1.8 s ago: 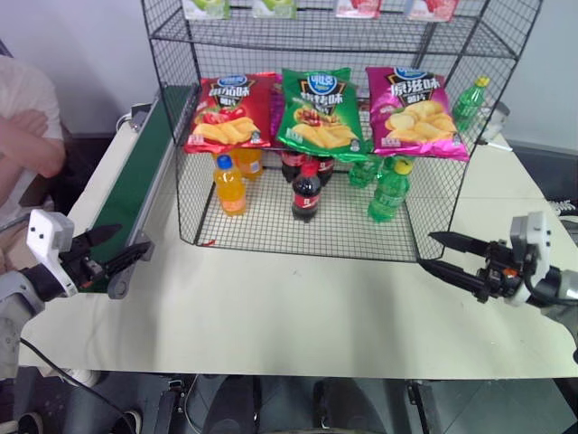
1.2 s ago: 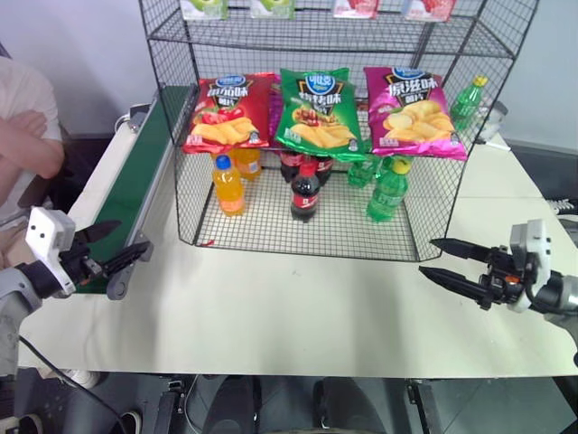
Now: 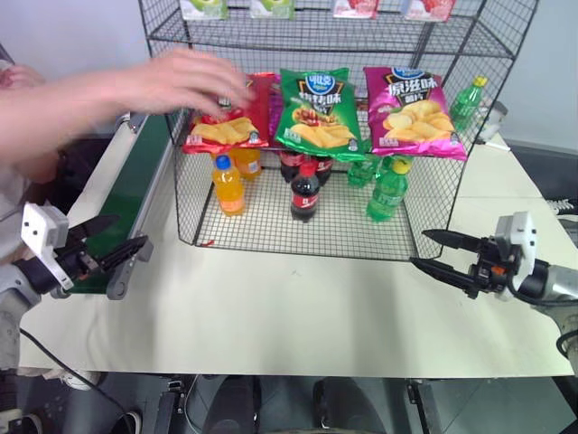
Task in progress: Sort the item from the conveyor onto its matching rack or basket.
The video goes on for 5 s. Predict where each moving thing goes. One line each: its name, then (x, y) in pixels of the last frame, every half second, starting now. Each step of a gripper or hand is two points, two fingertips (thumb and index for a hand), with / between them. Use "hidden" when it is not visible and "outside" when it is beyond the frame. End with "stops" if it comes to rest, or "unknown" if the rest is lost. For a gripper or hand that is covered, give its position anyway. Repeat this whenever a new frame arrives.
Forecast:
green chip bag: (321, 114) (175, 87) (85, 72) (127, 84) (165, 104) (157, 120) (149, 136) (138, 156) (124, 182) (107, 211) (89, 241)
left gripper: (120, 216)/(148, 238) (124, 214)/(153, 236) (127, 215)/(156, 236) (130, 215)/(158, 236) (127, 217)/(157, 240) (116, 226)/(146, 254) (105, 234)/(136, 268) (78, 263)/(103, 296) (56, 282)/(81, 313) (56, 278)/(80, 308) (55, 275)/(79, 303)
right gripper: (421, 231)/(409, 259) (423, 237)/(412, 264) (419, 236)/(406, 263) (415, 233)/(402, 260) (405, 235)/(393, 262) (378, 238)/(369, 267) (351, 241)/(346, 272) (342, 241)/(340, 273) (340, 247)/(338, 279) (335, 254)/(335, 287) (331, 261)/(331, 295)
hand on the left: (226, 116)/(250, 105) (84, 90)/(120, 61) (53, 85)/(78, 75) (66, 142)/(77, 150) (68, 170)/(78, 175) (90, 140)/(101, 141) (111, 111)/(124, 106) (136, 109)/(148, 102) (129, 115)/(141, 109) (108, 130)/(118, 132) (86, 146)/(94, 155)
hand on the right: (21, 76)/(3, 74) (30, 73)/(32, 59) (53, 78)/(63, 67) (113, 88)/(137, 83) (141, 88)/(167, 77) outside outside outside outside outside outside

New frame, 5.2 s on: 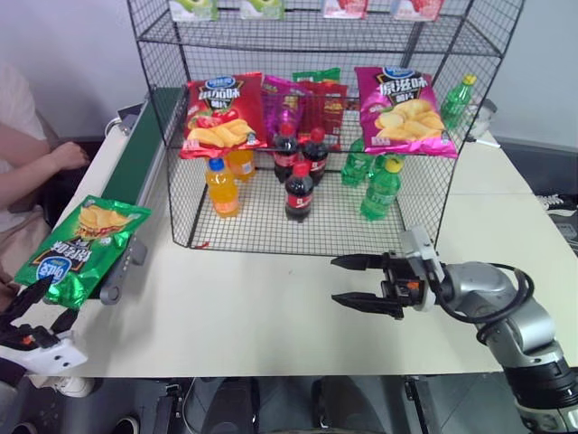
green chip bag: (82, 251) (77, 253) (72, 255) (85, 236) (135, 210) (203, 250) (260, 286) (267, 285) (273, 285) (278, 286) (279, 261)
left gripper: (53, 276)/(77, 306) (54, 275)/(70, 295) (56, 275)/(62, 285) (68, 250)/(72, 255) (105, 231)/(108, 236) (162, 259)/(167, 264) (210, 279)/(215, 286) (221, 279)/(225, 286) (232, 279)/(236, 286) (239, 270)/(241, 285) (229, 252)/(232, 279)
right gripper: (331, 261)/(331, 296) (336, 258)/(335, 291) (341, 254)/(340, 286) (343, 250)/(341, 282) (340, 246)/(339, 277) (336, 254)/(336, 287) (336, 268)/(340, 304) (325, 271)/(326, 306) (314, 275)/(313, 308) (303, 290)/(302, 297) (306, 264)/(305, 270)

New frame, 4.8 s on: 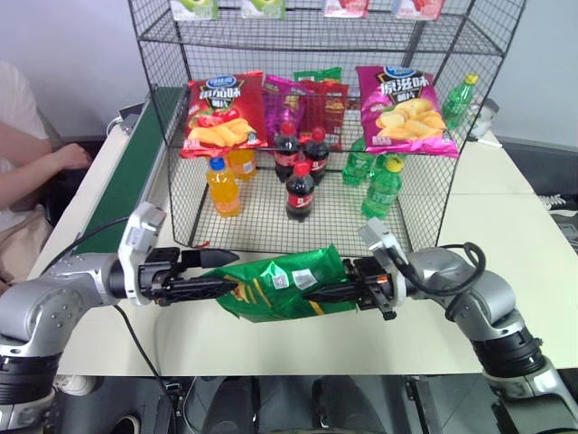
green chip bag: (278, 287) (280, 223) (293, 143) (312, 101) (319, 124) (313, 124) (312, 123) (312, 118) (304, 109) (288, 107) (277, 101)
left gripper: (239, 257)/(238, 285) (213, 245)/(221, 271) (194, 236)/(209, 260) (199, 238)/(214, 263) (202, 238)/(218, 261) (204, 238)/(221, 260) (204, 239)/(222, 261) (204, 240)/(222, 261) (204, 240)/(222, 260) (204, 242)/(224, 263) (204, 244)/(224, 265)
right gripper: (303, 288)/(302, 296) (310, 226)/(311, 232) (328, 149)/(329, 154) (357, 103)/(355, 107) (351, 121)/(350, 127) (337, 124)/(336, 131) (338, 127)/(336, 134) (340, 125)/(337, 132) (328, 116)/(325, 123) (316, 97)/(291, 140) (291, 86)/(264, 137)

